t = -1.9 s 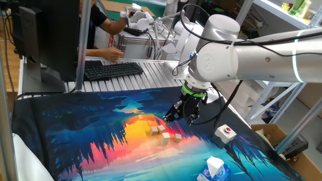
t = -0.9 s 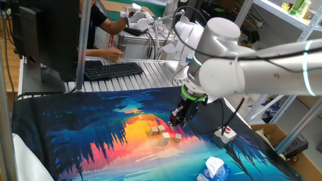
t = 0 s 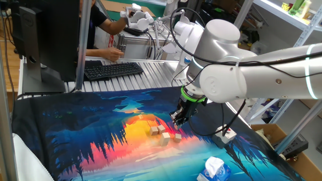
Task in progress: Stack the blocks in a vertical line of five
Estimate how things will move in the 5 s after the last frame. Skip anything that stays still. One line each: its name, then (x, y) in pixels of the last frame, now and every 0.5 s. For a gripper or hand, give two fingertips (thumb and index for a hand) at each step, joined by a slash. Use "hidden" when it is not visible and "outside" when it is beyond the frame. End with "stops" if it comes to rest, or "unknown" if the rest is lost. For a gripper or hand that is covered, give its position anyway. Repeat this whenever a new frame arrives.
hand on the right: (129, 16)/(134, 13) (130, 17)/(135, 14) (131, 17)/(136, 15) (132, 18)/(137, 16) (133, 19)/(138, 17) (134, 20)/(139, 18) (134, 22)/(139, 20) (134, 25)/(140, 23) stops
gripper: (176, 128)/(176, 128) (177, 128)/(177, 128) (179, 129)/(179, 129) (181, 128)/(181, 128) (181, 126)/(181, 126) (182, 127)/(182, 127) (181, 128)/(181, 128) (180, 130)/(180, 130) (180, 130)/(180, 130) (181, 131)/(181, 131) (183, 133)/(183, 133)

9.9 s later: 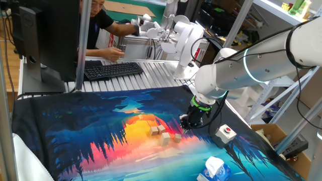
wooden cube: (166, 137) (166, 137) (166, 137) (166, 137) (166, 137) (166, 137) (166, 137) (166, 137) (166, 137) (166, 137) (148, 145)
hand on the right: (138, 25)/(144, 22) (136, 24)/(142, 21) (135, 23)/(140, 20) (134, 23)/(140, 21) (134, 23)/(140, 21) (134, 23)/(140, 21) (134, 24)/(140, 21) (132, 24)/(138, 21) (130, 24)/(136, 21) (126, 26)/(131, 22) (127, 27)/(132, 23)
gripper: (183, 132)/(183, 132) (183, 132)/(183, 132) (183, 133)/(183, 133) (183, 133)/(183, 133) (182, 132)/(184, 133) (180, 132)/(186, 133) (180, 132)/(186, 133) (180, 132)/(186, 133) (180, 132)/(186, 133) (177, 133)/(184, 135) (167, 141)/(178, 143)

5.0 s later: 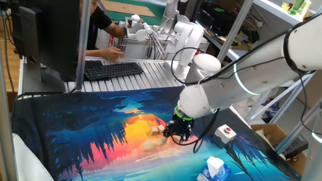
wooden cube: (148, 145) (142, 147) stops
gripper: (167, 141)/(178, 143) (171, 137)/(182, 139) (172, 137)/(184, 139) (172, 137)/(184, 139) (172, 137)/(183, 141) (172, 137)/(183, 141) (173, 138)/(181, 141) (174, 138)/(181, 140) (175, 138)/(180, 140) (176, 137)/(181, 139) (172, 135)/(177, 137)

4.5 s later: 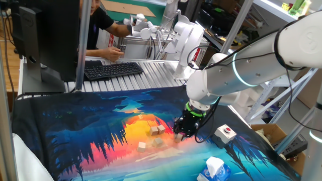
wooden cube: (179, 137) (174, 137) (169, 137) (165, 137) (162, 136) (159, 136) stops
hand on the left: (124, 53)/(120, 56) (122, 53)/(119, 55) (120, 52)/(117, 55) (119, 51)/(116, 55) (111, 50)/(108, 54) (104, 50)/(102, 53) stops
hand on the right: (131, 25)/(137, 21) (128, 23)/(133, 20) (124, 22)/(129, 18) (122, 21)/(126, 17) stops
gripper: (175, 137)/(181, 139) (174, 136)/(179, 137) (168, 136)/(173, 136) (163, 138)/(168, 137) (158, 138)/(163, 137) stops

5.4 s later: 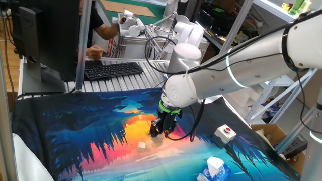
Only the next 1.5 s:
hand on the left: (104, 50)/(102, 53) (112, 54)/(113, 56) (119, 59)/(124, 58) (125, 63)/(133, 60)
hand on the right: (120, 22)/(125, 19) (123, 20)/(128, 17) (125, 18)/(130, 14) (127, 16)/(132, 13)
gripper: (154, 140)/(164, 138) (154, 137)/(171, 133) (160, 133)/(179, 128) (167, 131)/(187, 126)

